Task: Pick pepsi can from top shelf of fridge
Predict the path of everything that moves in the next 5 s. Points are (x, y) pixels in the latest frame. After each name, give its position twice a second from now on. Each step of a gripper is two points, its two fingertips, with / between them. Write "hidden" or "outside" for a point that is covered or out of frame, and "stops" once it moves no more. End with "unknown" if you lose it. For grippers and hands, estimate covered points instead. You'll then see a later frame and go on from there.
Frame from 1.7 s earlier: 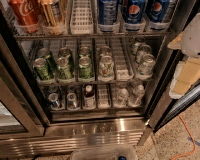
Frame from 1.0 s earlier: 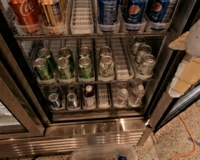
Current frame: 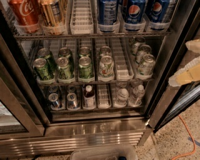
robot gripper with yellow fingers: (171, 82)/(187, 44) (169, 73)/(188, 35) (160, 71)/(183, 34) (149, 72)/(173, 36) (138, 73)/(164, 38) (128, 69)/(159, 36) (122, 63)/(159, 33) (118, 57)/(159, 30) (114, 51)/(157, 27) (115, 48)/(158, 25) (116, 45)/(158, 23)

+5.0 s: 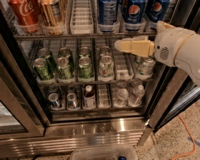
robot gripper with yellow fingers: (116, 45)/(158, 23) (113, 40)/(157, 22) (110, 36)/(155, 20) (114, 33)/(156, 19) (117, 31)/(158, 19) (121, 27)/(156, 17) (120, 23)/(154, 14) (119, 21)/(152, 13) (120, 18)/(149, 12) (121, 16)/(147, 11) (121, 15)/(146, 11)

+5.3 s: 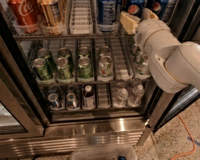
blue Pepsi can: (134, 12) (135, 12) (135, 12) (136, 11) (136, 11) (136, 8) (136, 5) (137, 3) (138, 2) (139, 1) (141, 0)
robot gripper with yellow fingers: (122, 15)/(145, 10) (124, 14)/(146, 11) (124, 14)/(146, 10) (124, 13)/(146, 10) (124, 13)/(147, 9) (124, 10)/(147, 6) (125, 6)/(148, 2) (125, 4)/(149, 1) (126, 3)/(150, 0) (128, 1)/(152, 0) (130, 0)/(155, 0)

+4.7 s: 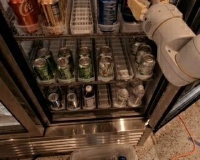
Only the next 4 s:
blue Pepsi can: (140, 0) (142, 0) (143, 1) (145, 3) (147, 6) (147, 10) (146, 13) (145, 17) (144, 20)
robot gripper with yellow fingers: (128, 0)/(153, 0) (131, 0)/(156, 0) (133, 2)/(159, 0) (135, 6)/(162, 0) (136, 10)/(164, 1) (135, 14)/(163, 5) (135, 18)/(162, 9) (133, 22)/(160, 13) (132, 25)/(158, 16)

